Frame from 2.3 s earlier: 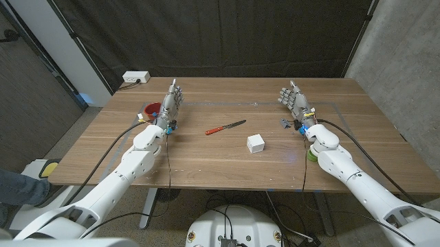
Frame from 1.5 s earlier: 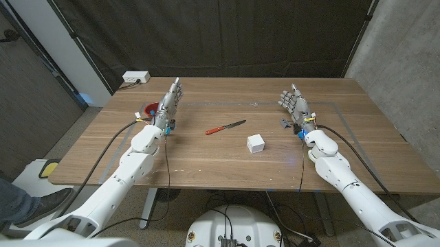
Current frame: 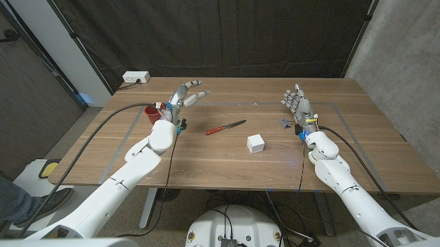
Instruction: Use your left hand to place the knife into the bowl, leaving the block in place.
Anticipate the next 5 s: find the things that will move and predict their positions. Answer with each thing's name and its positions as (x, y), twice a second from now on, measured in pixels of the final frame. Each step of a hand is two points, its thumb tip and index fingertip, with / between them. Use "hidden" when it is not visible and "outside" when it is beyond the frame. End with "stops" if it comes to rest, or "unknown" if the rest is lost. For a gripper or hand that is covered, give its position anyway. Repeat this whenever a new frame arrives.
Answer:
left robot hand: (209, 91)/(201, 82) (213, 97)/(205, 86) (217, 102)/(209, 91) (219, 107)/(213, 97) (219, 112)/(214, 102) (218, 116)/(214, 108) (218, 118)/(215, 111) (219, 121)/(216, 114) (220, 123)/(217, 117) (220, 126)/(218, 120) (221, 128)/(219, 122)
right robot hand: (297, 84)/(287, 91) (298, 86)/(287, 93) (299, 88)/(288, 95) (299, 90)/(289, 96) (299, 91)/(289, 98) (299, 92)/(289, 99) stops

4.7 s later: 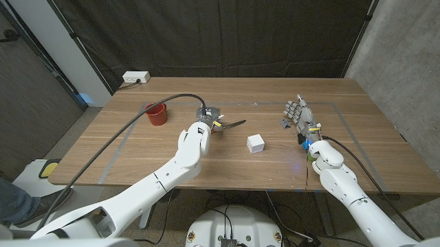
knife with red handle: (225, 128) (225, 128) (225, 128) (225, 128) (225, 128) (225, 128) (225, 126) (226, 124) (224, 120) (222, 116) (218, 110)
left robot hand: (221, 127)/(218, 121) (221, 128)/(219, 122) (221, 129)/(219, 124) (221, 130)/(219, 125) (220, 130)/(218, 125) (219, 130)/(218, 126) (220, 130)/(218, 125) (222, 129)/(219, 124) (220, 125)/(218, 120) (218, 120)/(215, 115) (214, 115)/(212, 110)

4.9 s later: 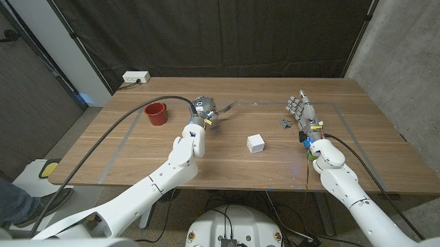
knife with red handle: (220, 112) (211, 102) (199, 92) (186, 86) (175, 85) (169, 86) (166, 89) (166, 93) (167, 97) (165, 101) (163, 102)
left robot hand: (216, 117)/(214, 112) (207, 107)/(203, 102) (194, 98)/(191, 93) (181, 93)/(178, 89) (171, 92)/(168, 87) (166, 93)/(162, 89) (162, 95)/(159, 92) (163, 99)/(160, 96) (163, 102)/(160, 99) (162, 105)/(158, 102) (159, 107)/(155, 104)
right robot hand: (301, 90)/(291, 97) (298, 90)/(288, 97) (295, 89)/(285, 97) (293, 89)/(283, 96) (291, 89)/(281, 96) (287, 88)/(278, 96) (284, 88)/(276, 96) (284, 87)/(276, 95) (283, 87)/(275, 95) (281, 87)/(273, 95) (279, 86)/(271, 95)

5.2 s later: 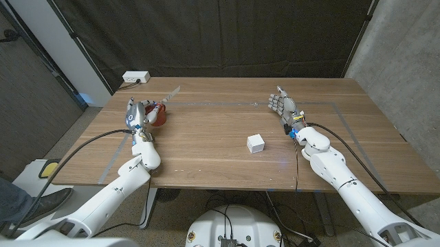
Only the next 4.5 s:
left robot hand: (159, 107)/(155, 104) (157, 108)/(154, 104) (153, 109)/(151, 106) (153, 108)/(150, 105) (156, 102)/(151, 99) (160, 93)/(152, 91) (167, 88)/(159, 85) (174, 82)/(168, 77) (179, 79)/(174, 76) (181, 79)/(177, 78)
right robot hand: (278, 86)/(271, 95) (277, 86)/(270, 95) (276, 86)/(269, 95) (276, 85)/(268, 94) (277, 85)/(269, 94) (279, 85)/(271, 94) (280, 85)/(271, 93) (282, 84)/(273, 91) (284, 81)/(274, 89) (287, 80)/(276, 87)

